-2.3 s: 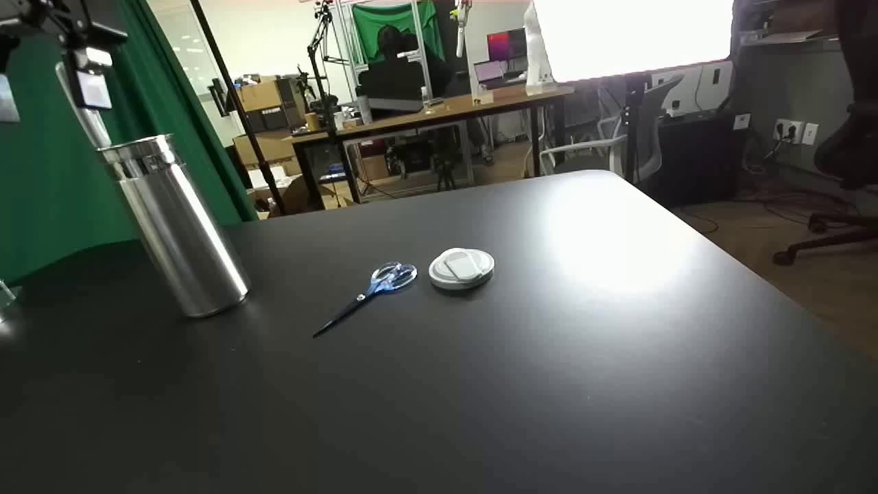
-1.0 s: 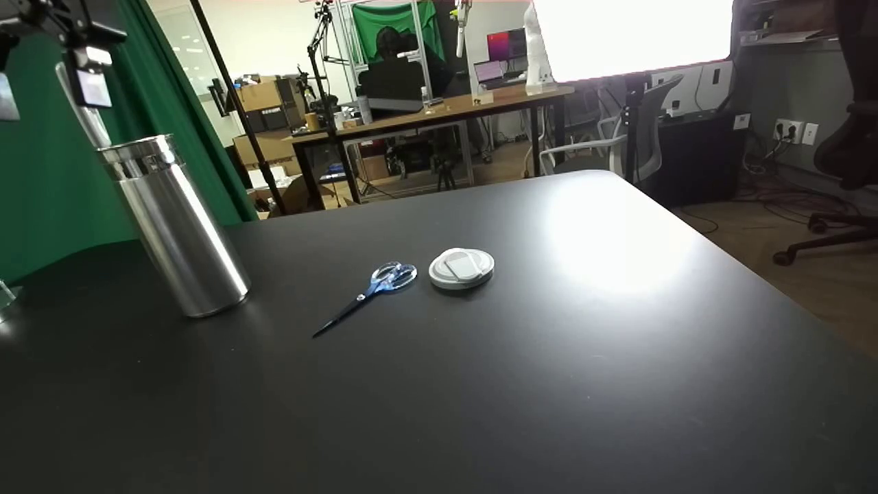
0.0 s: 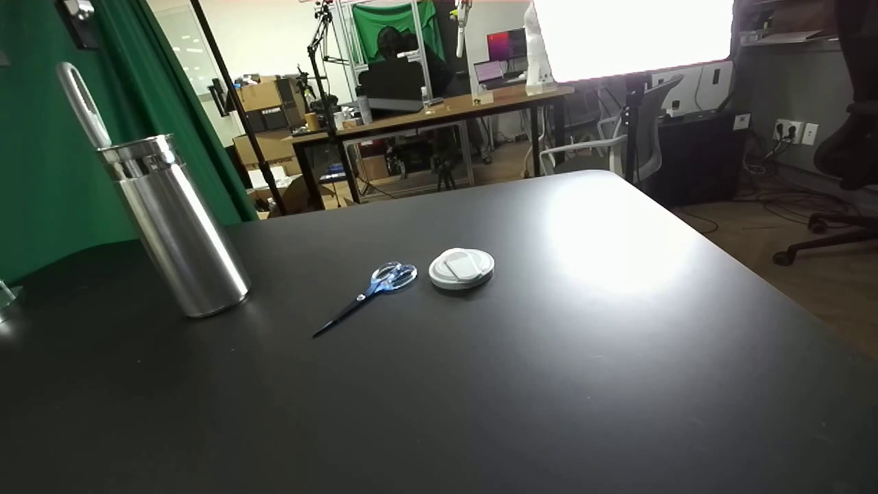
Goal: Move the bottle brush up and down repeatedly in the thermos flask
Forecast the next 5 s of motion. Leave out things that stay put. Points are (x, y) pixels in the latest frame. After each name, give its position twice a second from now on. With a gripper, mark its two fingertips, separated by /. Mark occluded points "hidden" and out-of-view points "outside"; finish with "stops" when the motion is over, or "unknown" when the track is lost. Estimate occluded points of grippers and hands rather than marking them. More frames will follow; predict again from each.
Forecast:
white bottle brush: (139, 182) (139, 182) (140, 182) (143, 180) (136, 152) (124, 114) (120, 95) (139, 139) (161, 177) (171, 167) (160, 118)
steel thermos flask: (174, 225) (174, 225) (174, 225) (174, 225) (180, 224) (189, 221) (195, 220) (195, 219) (200, 217) (214, 216) (220, 215)
robot gripper: (0, 65)/(88, 48) (41, 102)/(101, 90) (71, 116)/(97, 110) (84, 113)/(102, 109) (71, 80)/(89, 77) (47, 34)/(64, 33) (30, 7)/(47, 6) (53, 53)/(72, 49) (103, 112)/(122, 108) (113, 99)/(131, 94) (95, 42)/(112, 40)

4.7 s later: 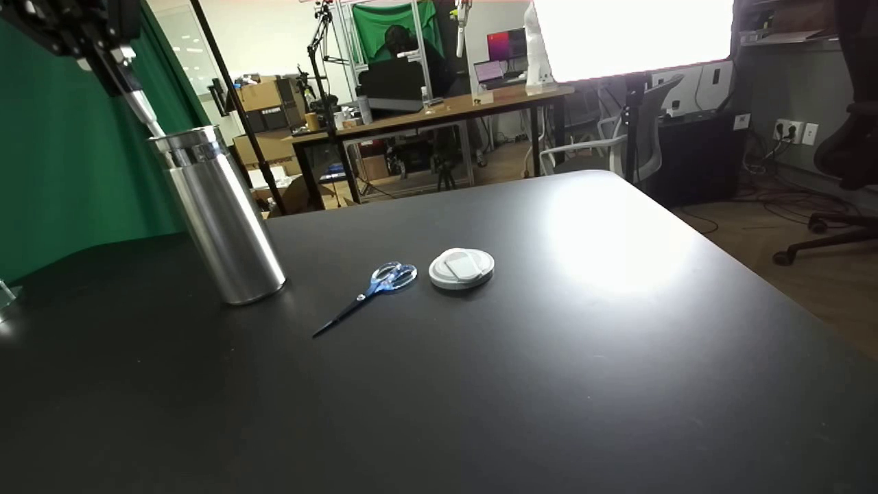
white bottle brush: (174, 163) (153, 96) (151, 78) (181, 127) (191, 131) (196, 124) (199, 122) (201, 127) (208, 146) (223, 163) (225, 137)
steel thermos flask: (218, 215) (220, 214) (226, 213) (226, 213) (231, 210) (238, 205) (242, 203) (244, 202) (244, 201) (246, 200) (252, 200)
robot gripper: (117, 95)/(134, 89) (85, 16)/(101, 15) (80, 0)/(96, 0) (122, 54)/(140, 49) (134, 56)/(152, 51) (140, 46)/(157, 40) (143, 42)/(161, 37) (144, 48)/(161, 44) (156, 74)/(174, 70) (177, 100)/(195, 95) (176, 69)/(193, 65)

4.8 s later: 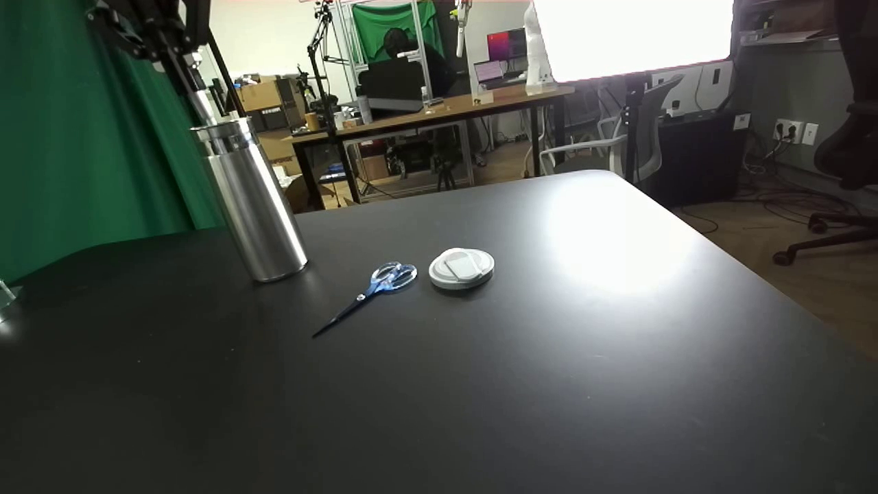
white bottle brush: (232, 159) (214, 105) (192, 56) (199, 69) (222, 117) (237, 146) (247, 153) (251, 154) (254, 156) (250, 131) (241, 94)
steel thermos flask: (250, 200) (255, 198) (262, 196) (265, 195) (265, 195) (265, 195) (267, 195) (269, 194) (271, 194) stops
robot gripper: (185, 95)/(202, 89) (163, 30)/(179, 28) (137, 0)/(154, 0) (137, 4)/(154, 2) (163, 39)/(181, 34) (189, 77)/(206, 72) (202, 86)/(218, 82) (209, 91)/(225, 87) (216, 96)/(231, 92) (209, 60)/(225, 57) (195, 11)/(212, 9)

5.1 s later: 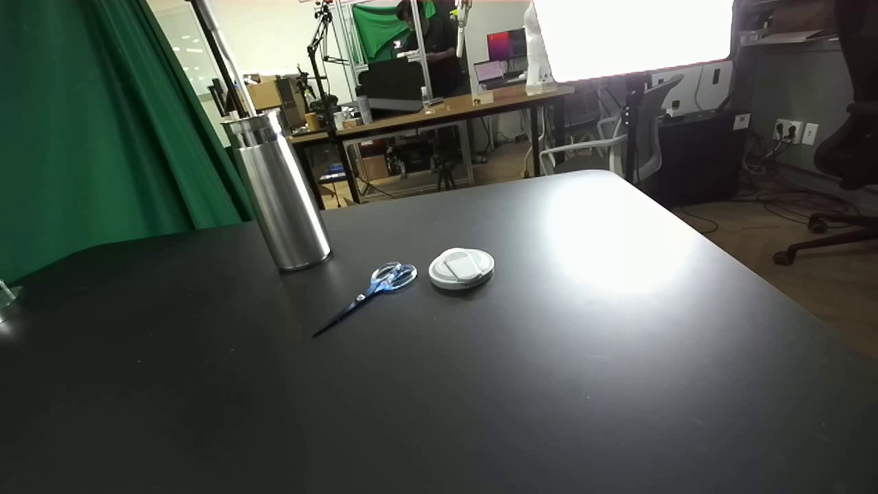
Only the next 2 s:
white bottle brush: (236, 78) (243, 107) (249, 137) (255, 155) (259, 156)
robot gripper: (188, 0)/(204, 0) (193, 29)/(210, 27) (203, 65)/(219, 61) (215, 93)/(231, 89) (221, 97)/(236, 93)

